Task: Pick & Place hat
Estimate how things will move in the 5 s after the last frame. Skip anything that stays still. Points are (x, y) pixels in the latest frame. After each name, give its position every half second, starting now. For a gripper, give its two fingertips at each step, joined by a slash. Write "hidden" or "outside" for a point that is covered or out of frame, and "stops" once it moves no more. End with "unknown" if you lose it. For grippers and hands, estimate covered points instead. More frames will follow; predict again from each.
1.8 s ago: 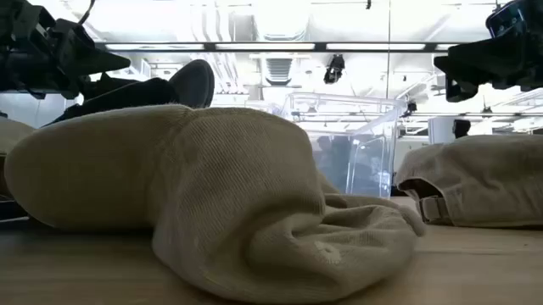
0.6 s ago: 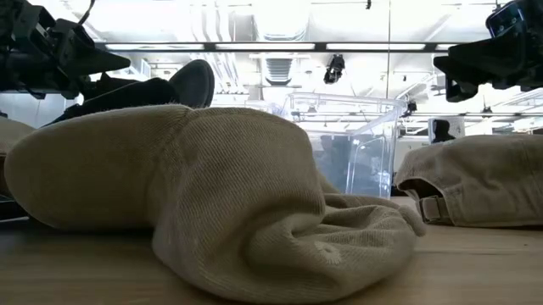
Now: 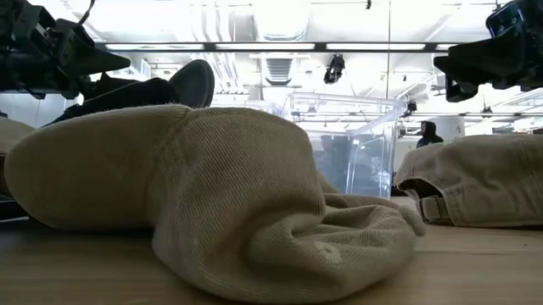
tan cap with buckle strap: (488, 180) (488, 180) (488, 180) (488, 180) (488, 180) (488, 180) (488, 180) (488, 180) (488, 180) (455, 180) (444, 180)
robot's right gripper: (448, 53)/(435, 62) (447, 53)/(436, 61) (447, 54)/(435, 61) (448, 53)/(435, 62) (447, 54)/(435, 61) (447, 53)/(436, 61) (441, 56)/(437, 74) (477, 126)/(483, 139) (529, 158)/outside (471, 167)/(487, 184) (464, 150)/(478, 155)

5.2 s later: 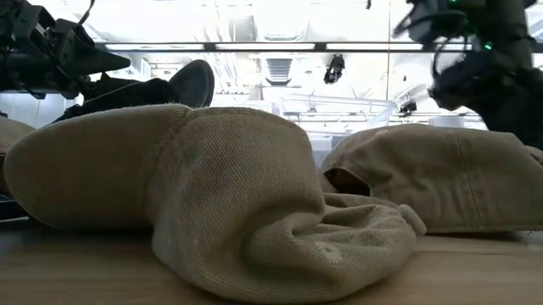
tan cap with buckle strap: (443, 180) (433, 175) (433, 185) (430, 183) (422, 177) (388, 116) (317, 34) (318, 61) (338, 115) (351, 148) (352, 148)
tan baseball cap: (216, 198) (216, 198) (216, 198) (216, 198) (213, 198) (198, 198) stops
black baseball cap: (136, 119) (136, 119) (136, 119) (136, 119) (137, 120) (142, 127) stops
clear plastic bin: (335, 149) (335, 149) (334, 149) (334, 149) (333, 149) (333, 149) (333, 149) (340, 146) (348, 143) (353, 141) (353, 141)
robot's right gripper: (514, 158)/(531, 161) (509, 168)/(528, 185) (502, 145)/(517, 174) (508, 172)/(523, 199) (483, 136)/(486, 152) (461, 66)/(460, 67) outside (367, 65)/(367, 65) (362, 82)/(363, 83) (347, 82)/(355, 91) (421, 1)/(431, 24)

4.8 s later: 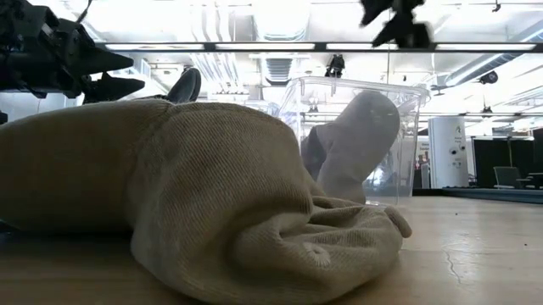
tan cap with buckle strap: (352, 148) (352, 148) (357, 155) (362, 161) (362, 161) (362, 161) (352, 161) (341, 160) (338, 162) (335, 164) (334, 164)
clear plastic bin: (353, 141) (353, 141) (350, 146) (348, 151) (347, 151) (347, 152) (338, 152) (329, 152) (327, 154) stops
robot's left gripper: (142, 90)/(132, 74) (143, 91)/(139, 67) (142, 93)/(139, 66) (141, 93)/(138, 65) (141, 94)/(138, 66) (141, 94)/(138, 66) (141, 96)/(138, 68) (131, 128)/(134, 98) (150, 139)/(155, 113) (163, 132)/(168, 108) (178, 67)/(176, 38)
robot's right gripper: (366, 25)/(375, 44) (429, 19)/(446, 51) (332, 127)/(352, 160) (351, 74)/(368, 101) (475, 90)/(495, 93) (409, 127)/(423, 131) (368, 140)/(378, 143) (401, 117)/(410, 119) (390, 114)/(399, 118) (390, 116)/(400, 120) (414, 105)/(424, 108)

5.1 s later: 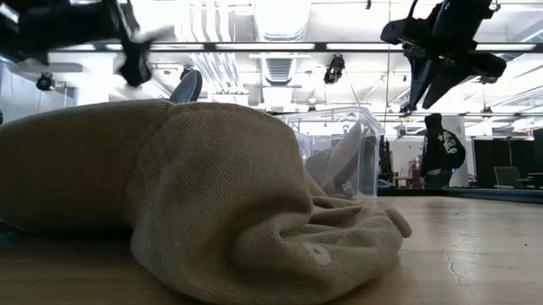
robot's left gripper: (180, 30)/outside (153, 83)/(165, 76) (127, 110)/(141, 106) (145, 138)/(160, 136) (151, 136)/(164, 139) (167, 146)/(179, 148) (152, 124)/(164, 126) (137, 101)/(140, 89) (85, 116)/(78, 108) (83, 139)/(77, 134) (102, 95)/(103, 88)
robot's right gripper: (413, 105)/(423, 108) (414, 105)/(423, 108) (422, 123)/(431, 123) (407, 138)/(415, 139) (381, 151)/(388, 152) (349, 151)/(355, 152) (374, 130)/(379, 129) (383, 82)/(388, 87) (326, 65)/(338, 86) (233, 68)/(253, 95) (183, 77)/(207, 107)

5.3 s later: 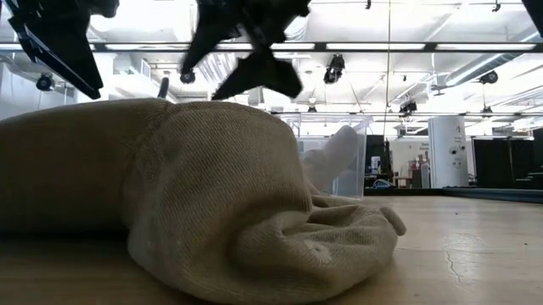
tan baseball cap: (189, 197) (193, 193) (196, 190) (232, 186) (288, 183) stops
black baseball cap: (127, 139) (110, 138) (92, 136) (128, 85) (199, 0) (221, 0) hidden hidden hidden hidden hidden
robot's left gripper: (99, 93)/(101, 86) (95, 103)/(98, 96) (99, 94)/(103, 83) (117, 49)/(121, 26) outside outside outside outside outside outside outside
robot's right gripper: (189, 72)/(213, 98) (165, 58)/(192, 91) (156, 99)/(178, 120) (206, 81)/(206, 81) (248, 21)/(248, 21) outside outside outside outside outside outside

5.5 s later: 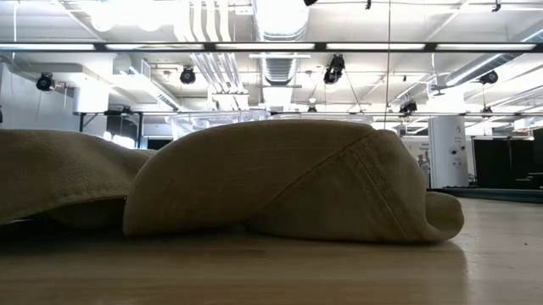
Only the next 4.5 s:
black baseball cap: hidden hidden (224, 48) (208, 80) (188, 125) (200, 121) (200, 151) stops
clear plastic bin: (218, 155) (218, 155) (218, 155) (218, 155) (202, 148) (206, 156) stops
robot's left gripper: outside (180, 1)/(181, 1) (183, 27)/(183, 28) (176, 43)/(175, 44) (182, 92)/(181, 92) (195, 84)/(193, 86) (201, 59)/(194, 68) (214, 8)/(212, 11) (158, 44)/(150, 33) (131, 143)/(125, 129)
robot's right gripper: outside (275, 13)/(284, 21) (306, 4)/(314, 11) (320, 11)/(326, 16) (323, 18)/(328, 22) (324, 23)/(329, 27) (324, 24)/(329, 28) (366, 23)/(370, 28) (333, 49)/(344, 69) (310, 98)/(329, 124)

